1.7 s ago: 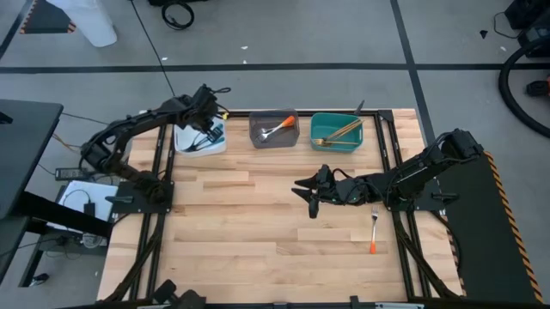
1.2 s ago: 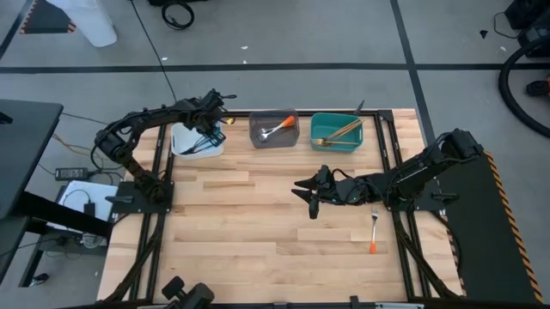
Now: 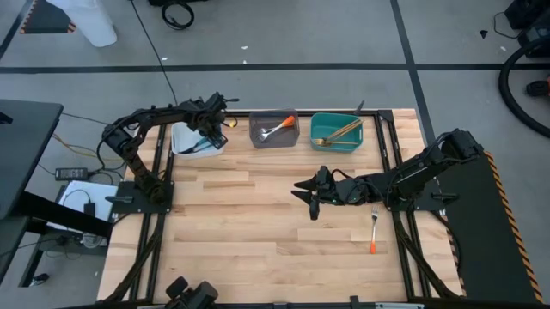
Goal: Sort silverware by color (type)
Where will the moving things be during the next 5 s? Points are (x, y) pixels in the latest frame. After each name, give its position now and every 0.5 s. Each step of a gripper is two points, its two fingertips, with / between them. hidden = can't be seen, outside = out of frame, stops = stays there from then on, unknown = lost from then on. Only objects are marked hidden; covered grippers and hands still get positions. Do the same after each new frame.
robot's left gripper: (210, 132)/(215, 138) (208, 133)/(215, 139) (206, 129)/(213, 136) (204, 128)/(211, 135) (205, 116)/(212, 124) (209, 110)/(216, 120) (215, 100)/(221, 112) (219, 102)/(225, 114) (229, 125)/(232, 139) (242, 146)/(244, 159) (247, 157)/(248, 171)
robot's right gripper: (291, 191)/(294, 185) (291, 191)/(294, 185) (291, 191)/(294, 185) (292, 192)/(294, 185) (292, 195)/(294, 188) (292, 194)/(294, 188) (292, 194)/(294, 188) (290, 193)/(292, 187) (298, 186)/(298, 180) (311, 181)/(314, 175) (327, 191)/(331, 188)

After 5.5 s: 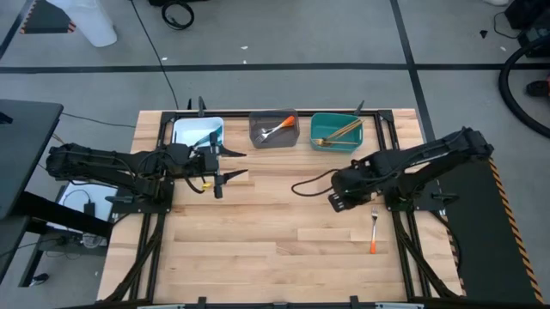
orange-handled fork: (374, 231) (374, 231) (374, 231) (374, 231) (374, 231) (374, 231) (372, 231) (363, 231) (354, 230) (343, 229) (323, 223)
robot's left gripper: (247, 156)/(248, 170) (247, 155)/(248, 169) (247, 155)/(248, 169) (247, 155)/(248, 170) (247, 155)/(248, 170) (247, 156)/(248, 170) (247, 156)/(248, 170) (246, 156)/(248, 170) (246, 158)/(247, 172) (247, 170)/(245, 183) (250, 179)/(247, 192)
robot's right gripper: (345, 209)/(351, 206) (359, 218)/(366, 215) (371, 223)/(376, 219) (372, 226)/(378, 223) (375, 230)/(382, 228) (373, 230)/(379, 228) (370, 228)/(375, 227) (371, 228)/(371, 227) (365, 228)/(365, 228) (341, 229)/(341, 229) (324, 222)/(324, 222)

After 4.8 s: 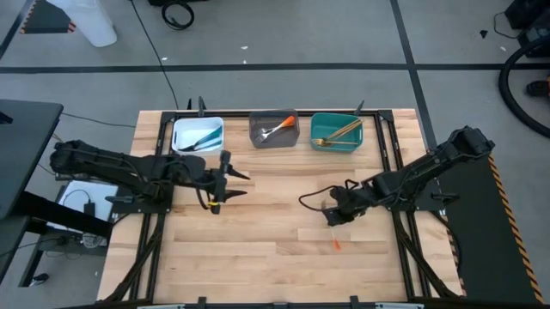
orange-handled fork: (331, 226) (312, 218) (303, 208) (294, 207) (280, 208) (275, 214) stops
robot's left gripper: (250, 179)/(247, 192) (252, 186)/(249, 199) (269, 201)/(266, 210) (278, 210)/(275, 216) (277, 223)/(273, 229) (276, 214)/(274, 218) (275, 209)/(274, 212) stops
robot's right gripper: (330, 225)/(330, 225) (311, 217)/(311, 217) (299, 202)/(299, 202) (294, 207)/(294, 207) (281, 206)/(281, 206) (273, 215)/(273, 215) (274, 219)/(274, 219) (273, 217)/(273, 217) (272, 216)/(272, 216) (273, 218)/(273, 218) (275, 220)/(275, 220)

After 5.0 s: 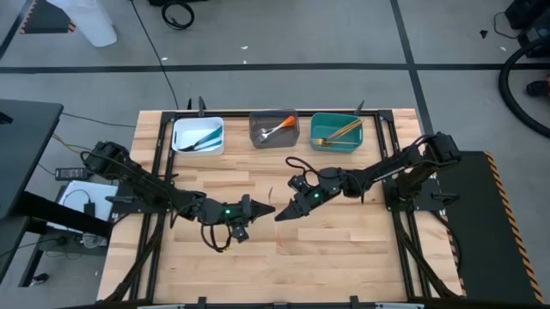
orange-handled fork: (274, 216) (274, 212) (273, 204) (274, 183) (273, 174) (273, 169) (275, 167) stops
robot's left gripper: (275, 209)/(275, 210) (274, 204)/(274, 205) (273, 198)/(273, 198) (274, 183)/(274, 184) (275, 175)/(275, 176) (273, 166)/(273, 167) (274, 164)/(274, 165) stops
robot's right gripper: (275, 220)/(275, 220) (276, 215)/(276, 216) (284, 194)/(285, 194) (295, 184)/(296, 183) (295, 187)/(297, 183) (288, 187)/(291, 183) (289, 179)/(292, 175) (289, 179)/(292, 175) (287, 176)/(287, 175) (282, 177)/(285, 174) (282, 176)/(285, 173)

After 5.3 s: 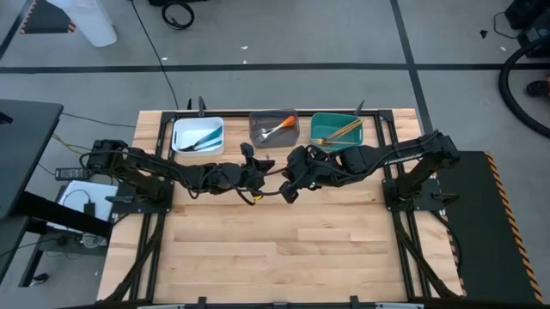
orange-handled fork: (276, 165) (276, 165) (276, 165) (276, 164) (276, 164) (276, 163) (272, 152) (267, 136) (265, 128) stops
robot's left gripper: (275, 162)/(275, 163) (276, 160)/(277, 164) (275, 158)/(277, 165) (276, 160)/(277, 163) (277, 162)/(277, 163) (276, 161)/(277, 162) (272, 150)/(273, 151) (270, 134)/(271, 135) (271, 124)/(272, 125) (274, 125)/(274, 126) (278, 122)/(279, 123)
robot's right gripper: (283, 175)/(284, 173) (284, 173)/(284, 173) (284, 169)/(284, 169) (282, 169)/(283, 169) (282, 171)/(283, 170) (279, 175)/(284, 170) (296, 179)/(302, 173) (311, 181)/(315, 176) (310, 179)/(313, 176) (302, 190)/(306, 186) (301, 193)/(305, 189)

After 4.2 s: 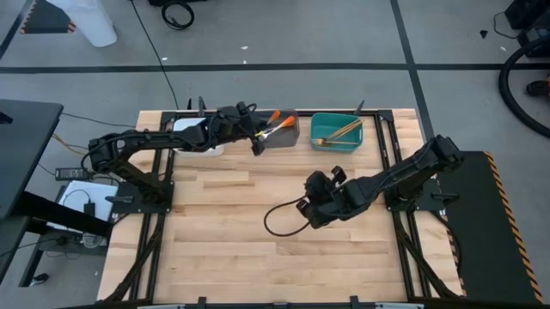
orange-handled fork: (265, 124) (266, 124) (268, 124) (269, 124) (271, 126) (273, 129) (275, 132) stops
robot's left gripper: (271, 123)/(271, 124) (273, 124)/(274, 125) (277, 123)/(278, 124) (271, 126)/(271, 127) (272, 128)/(272, 129) (272, 131)/(273, 132) (272, 132)/(273, 133) (270, 127)/(272, 132) (268, 125)/(271, 130) (264, 127)/(266, 133) (256, 131)/(257, 138)
robot's right gripper: (306, 184)/(309, 180) (301, 192)/(305, 189) (302, 193)/(305, 190) (302, 195)/(305, 192) (300, 195)/(303, 192) (299, 196)/(302, 193) (299, 196)/(302, 193) (299, 196)/(302, 192) (298, 196)/(301, 192) (298, 194)/(301, 191) (306, 176)/(307, 173)

